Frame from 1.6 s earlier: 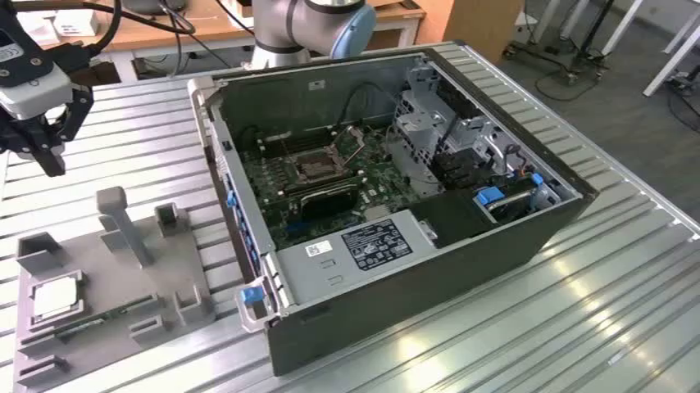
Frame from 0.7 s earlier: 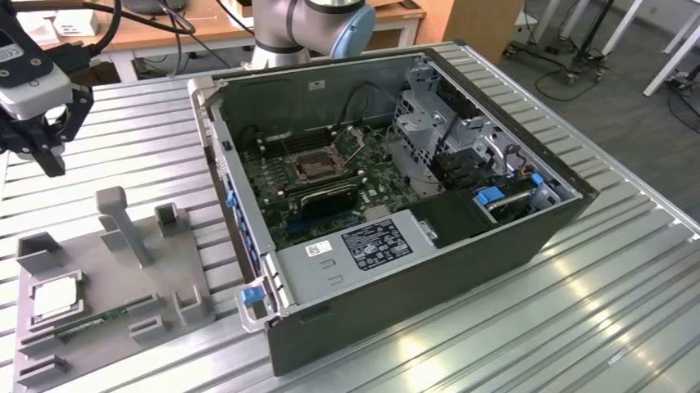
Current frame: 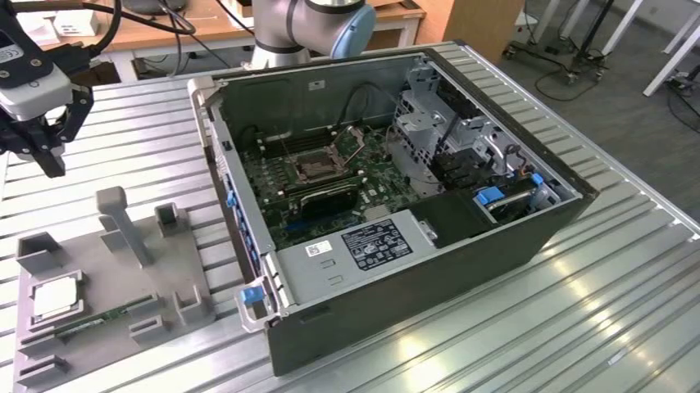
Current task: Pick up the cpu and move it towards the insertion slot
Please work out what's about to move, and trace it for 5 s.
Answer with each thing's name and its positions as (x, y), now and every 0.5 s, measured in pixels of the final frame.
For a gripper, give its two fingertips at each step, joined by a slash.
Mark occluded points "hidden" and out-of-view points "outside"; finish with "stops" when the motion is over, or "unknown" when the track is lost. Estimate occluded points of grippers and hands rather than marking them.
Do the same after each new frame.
gripper: (126, 227)/(125, 227) (126, 228)/(125, 228) (126, 229)/(125, 230) (126, 230)/(125, 230) (123, 231)/(122, 231) (122, 231)/(122, 231) (122, 231)/(122, 231) (120, 232)/(119, 232) (114, 234)/(114, 234) (106, 236)/(105, 237) (97, 239)/(97, 240)

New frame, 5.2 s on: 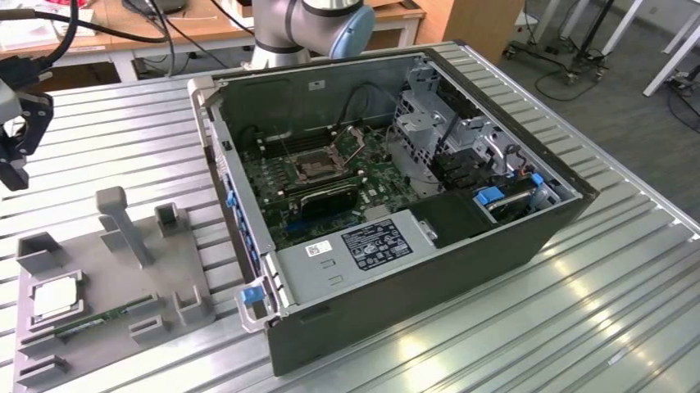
gripper: (94, 240)/(93, 241) (86, 243)/(86, 243) (82, 245)/(81, 245) (81, 245)/(81, 245) (81, 245)/(81, 245) (82, 246)/(82, 246) (84, 249)/(84, 249) (86, 252)/(85, 252) (88, 254)/(87, 255) (90, 258)/(90, 258) (92, 260)/(91, 260)

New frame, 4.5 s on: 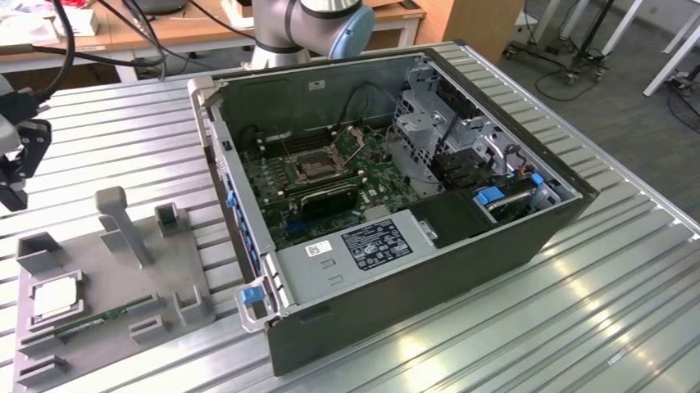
gripper: (90, 258)/(90, 258) (92, 260)/(91, 260) (93, 261)/(92, 262) (93, 262)/(93, 262) (93, 262)/(93, 262) (94, 263)/(94, 263) (96, 265)/(95, 266) (97, 268)/(97, 268) (100, 272)/(99, 272) stops

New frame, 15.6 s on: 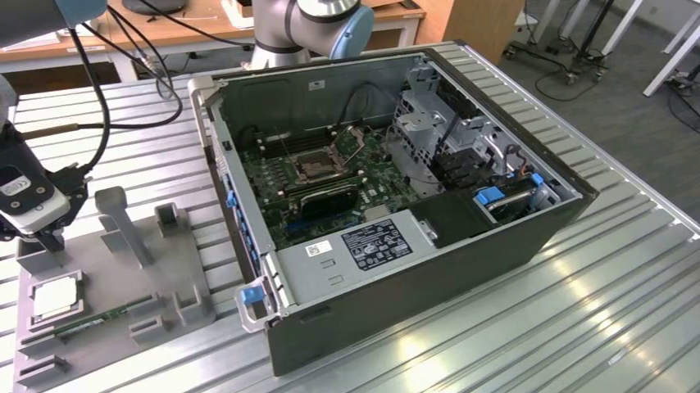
gripper: (113, 291)/(113, 291) (114, 292)/(113, 292) (114, 292)/(114, 292) (112, 293)/(111, 293) (109, 296)/(108, 296) (107, 300)/(107, 301) (107, 308)/(107, 308) (108, 316)/(107, 317) (109, 323)/(108, 323) (109, 327)/(109, 327) (107, 330)/(107, 330)

